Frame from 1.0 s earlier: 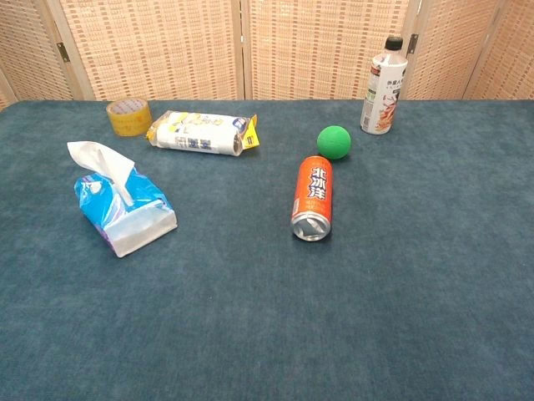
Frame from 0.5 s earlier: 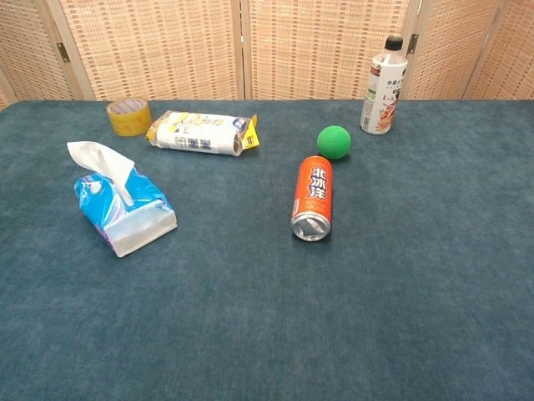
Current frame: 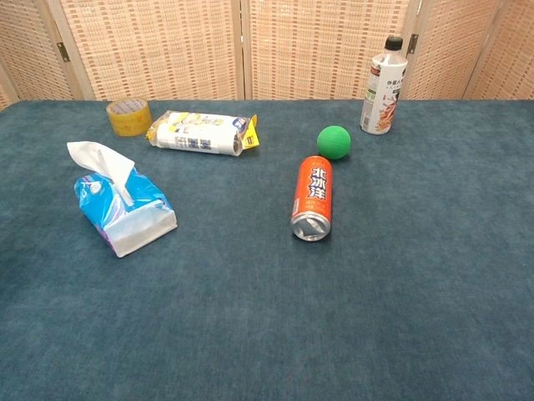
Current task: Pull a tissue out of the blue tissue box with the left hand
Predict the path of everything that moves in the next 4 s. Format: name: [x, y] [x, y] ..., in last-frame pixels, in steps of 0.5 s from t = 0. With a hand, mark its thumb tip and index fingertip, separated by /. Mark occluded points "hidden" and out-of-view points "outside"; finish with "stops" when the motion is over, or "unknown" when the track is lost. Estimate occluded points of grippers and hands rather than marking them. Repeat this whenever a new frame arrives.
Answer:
white tissue: [107, 166] [107, 166] [107, 166] [103, 187] [99, 170] [58, 63] [24, 122] [6, 225] [7, 279]
left robot hand: outside [65, 173]/[106, 130] [93, 175]/[128, 145] [86, 180]/[95, 177] [81, 149]/[88, 139] [18, 10]/[25, 1] outside outside outside

